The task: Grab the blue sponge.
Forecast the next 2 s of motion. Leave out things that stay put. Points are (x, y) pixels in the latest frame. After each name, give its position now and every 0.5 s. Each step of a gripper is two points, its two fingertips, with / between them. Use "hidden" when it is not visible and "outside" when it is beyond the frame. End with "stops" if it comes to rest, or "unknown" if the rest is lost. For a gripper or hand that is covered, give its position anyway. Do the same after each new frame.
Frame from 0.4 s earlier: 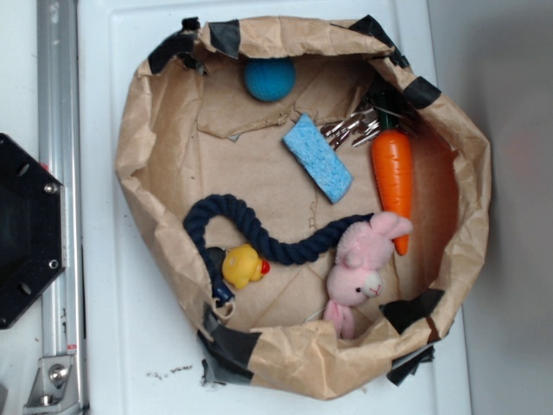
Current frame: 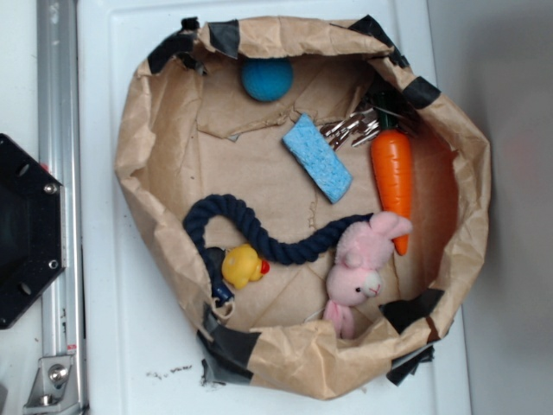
black robot gripper: outside (252, 82)/(235, 177) (318, 130)/(300, 220) (324, 120)/(305, 206) (329, 110)/(309, 192)

